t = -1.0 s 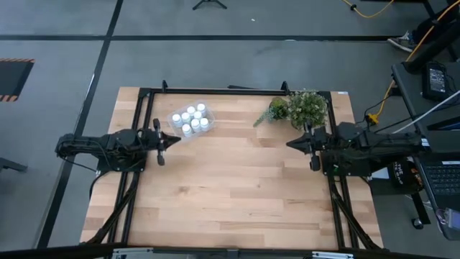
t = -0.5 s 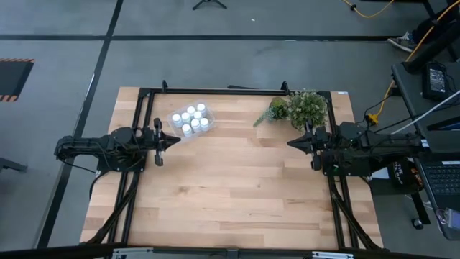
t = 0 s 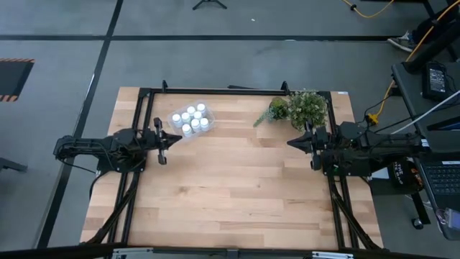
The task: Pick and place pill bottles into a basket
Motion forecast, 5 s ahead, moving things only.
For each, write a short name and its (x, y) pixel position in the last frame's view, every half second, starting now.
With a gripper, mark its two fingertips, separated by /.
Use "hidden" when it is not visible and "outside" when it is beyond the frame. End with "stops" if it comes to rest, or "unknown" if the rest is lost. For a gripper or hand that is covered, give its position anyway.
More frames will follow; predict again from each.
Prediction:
robot's right gripper: (288, 144)/(288, 144) (285, 147)/(285, 147) (286, 150)/(286, 150) (286, 157)/(286, 157) (286, 158)/(286, 158) (292, 165)/(292, 165) (291, 159)/(291, 158) (290, 158)/(290, 158) (289, 153)/(289, 153) stops

